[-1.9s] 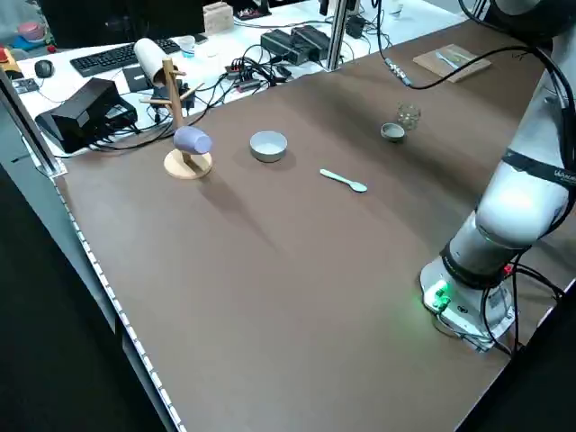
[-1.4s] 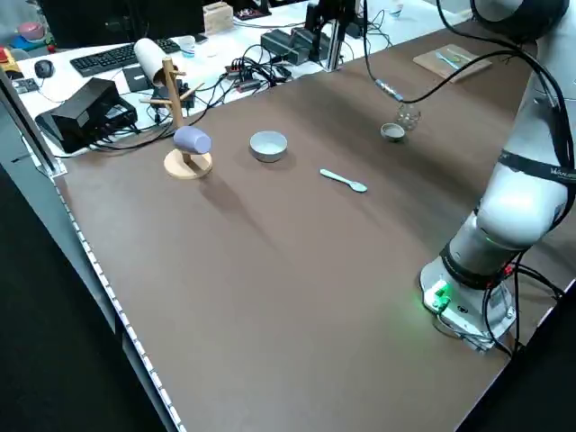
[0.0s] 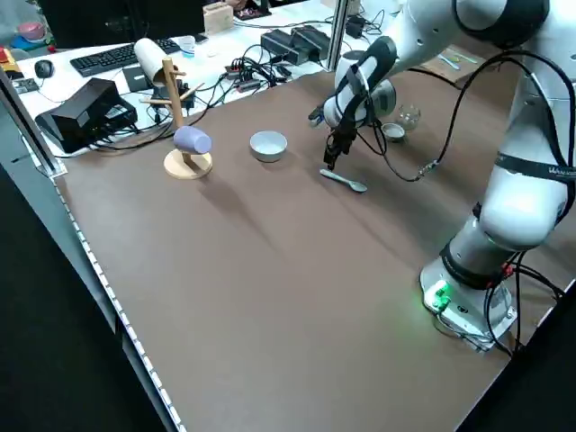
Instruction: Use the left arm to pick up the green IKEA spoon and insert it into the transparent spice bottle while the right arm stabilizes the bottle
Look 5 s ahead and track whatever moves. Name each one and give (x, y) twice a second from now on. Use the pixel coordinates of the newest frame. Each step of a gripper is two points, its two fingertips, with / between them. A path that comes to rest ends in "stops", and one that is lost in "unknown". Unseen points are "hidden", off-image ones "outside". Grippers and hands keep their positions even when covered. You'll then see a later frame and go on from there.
green plastic spoon: (346, 181) (346, 181) (346, 181) (346, 180) (345, 173) (343, 149) (341, 125) (348, 112) (357, 102) (357, 97) (355, 94)
left gripper: (329, 169)/(344, 153) (327, 176)/(339, 159) (324, 184)/(335, 165) (325, 180)/(331, 169) (326, 169)/(329, 164) (325, 144)/(328, 140) (323, 119)/(328, 115) (331, 106)/(336, 102) (340, 96)/(345, 92) (343, 91)/(349, 87) (344, 88)/(351, 85)
right gripper: outside outside (437, 67)/(460, 71) (425, 83)/(448, 88) (413, 97)/(436, 104) (408, 103)/(430, 111) (402, 109)/(424, 117) (401, 112)/(421, 120) (400, 115)/(418, 123) stops

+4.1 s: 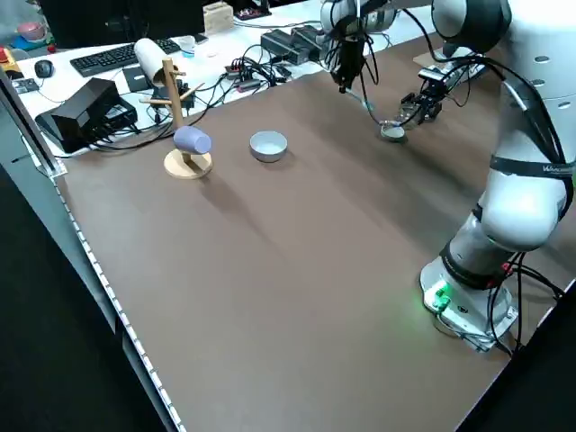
green plastic spoon: (359, 99) (357, 96) (355, 93) (359, 89) (363, 85) (370, 82) (381, 84) (392, 85) (399, 90) (403, 96) (407, 102)
left gripper: (342, 93)/(347, 89) (343, 90)/(349, 87) (346, 86)/(352, 84) (352, 80)/(358, 77) (358, 73)/(365, 71) (366, 69)/(372, 67) (376, 71)/(382, 69) (386, 73)/(392, 71) (393, 78)/(399, 76) (399, 84)/(404, 82) (404, 90)/(410, 88)

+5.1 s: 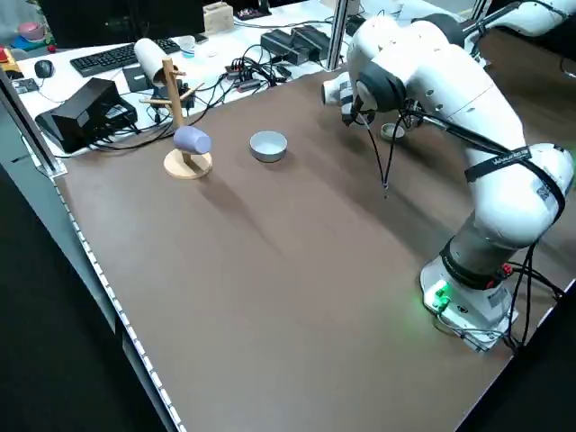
left gripper: (406, 92)/(411, 90) (403, 93)/(414, 89) (395, 75)/(410, 68) (386, 52)/(403, 43) (375, 32)/(396, 22) (352, 33)/(379, 27) (328, 33)/(363, 31) (320, 33)/(355, 32) (317, 33)/(350, 31) (314, 32)/(346, 29) (315, 27)/(346, 24)
right gripper: (400, 115)/(418, 125) (400, 115)/(418, 125) (399, 115)/(418, 124) (398, 115)/(418, 123) (400, 111)/(420, 118) (414, 87)/(435, 89) (428, 62)/(449, 59) outside outside outside outside

